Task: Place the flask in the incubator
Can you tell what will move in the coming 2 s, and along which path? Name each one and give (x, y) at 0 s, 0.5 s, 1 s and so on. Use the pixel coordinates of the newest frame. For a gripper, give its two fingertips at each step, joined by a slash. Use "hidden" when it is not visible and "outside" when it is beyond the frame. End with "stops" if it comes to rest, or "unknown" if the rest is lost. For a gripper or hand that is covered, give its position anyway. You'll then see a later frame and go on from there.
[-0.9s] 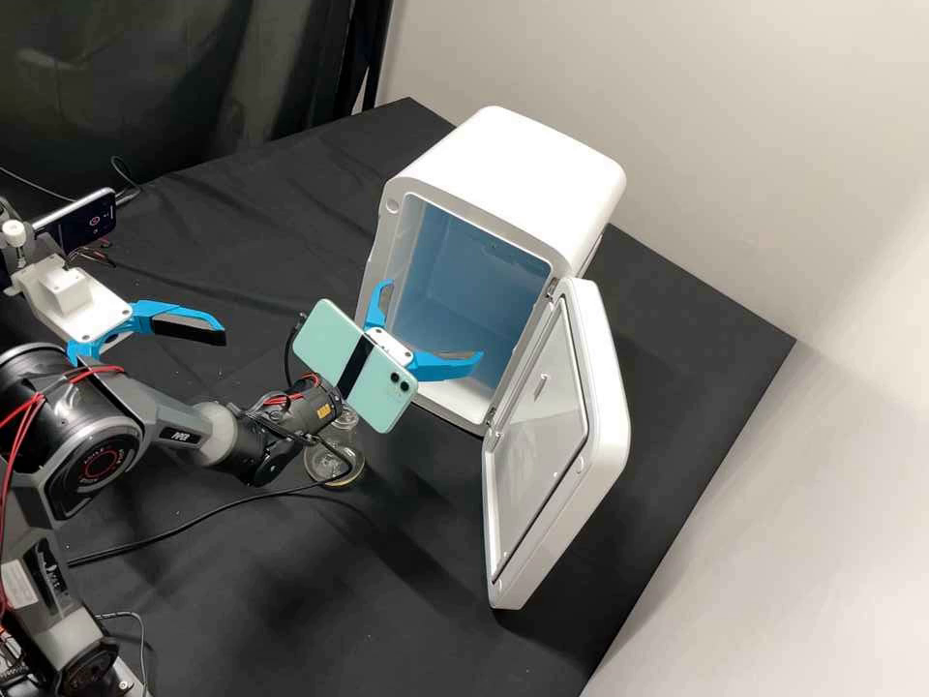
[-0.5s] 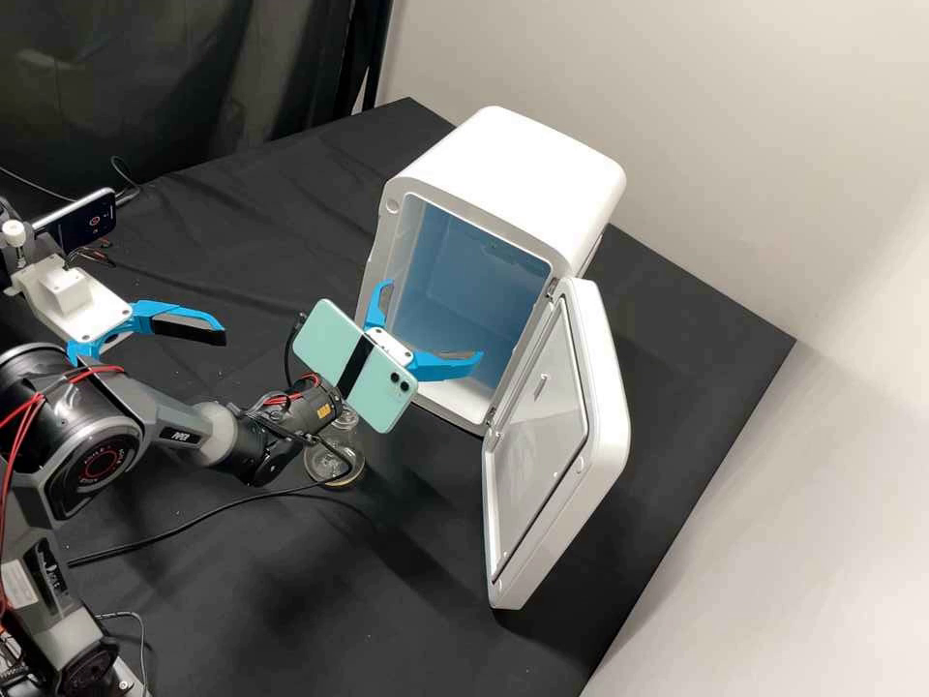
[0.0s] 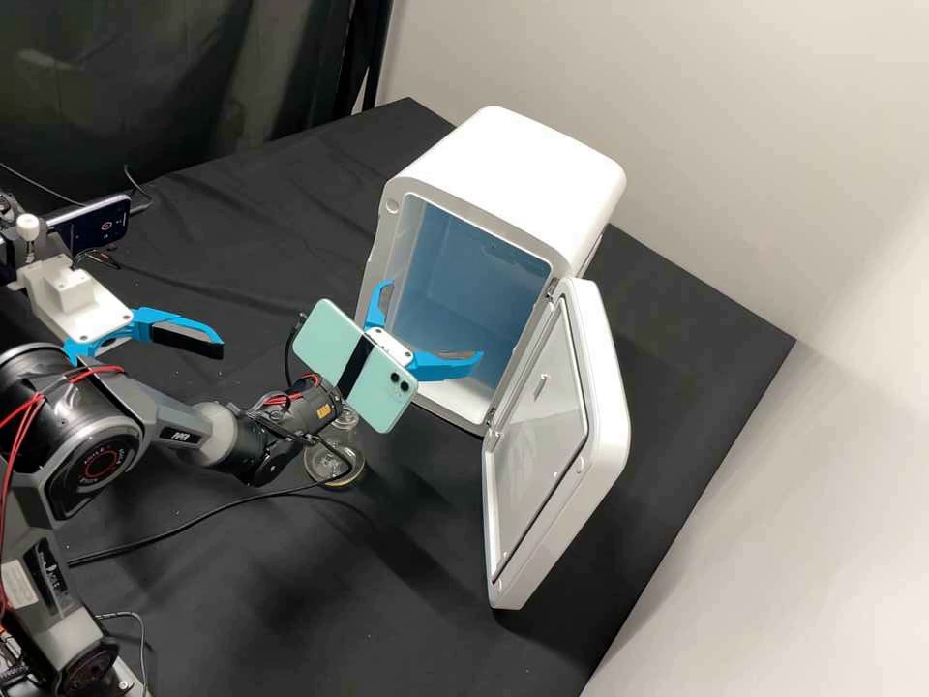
robot's left gripper: (81, 411)/(215, 341) (114, 401)/(234, 331) (207, 386)/(286, 315) (218, 390)/(290, 316) (229, 389)/(296, 315)

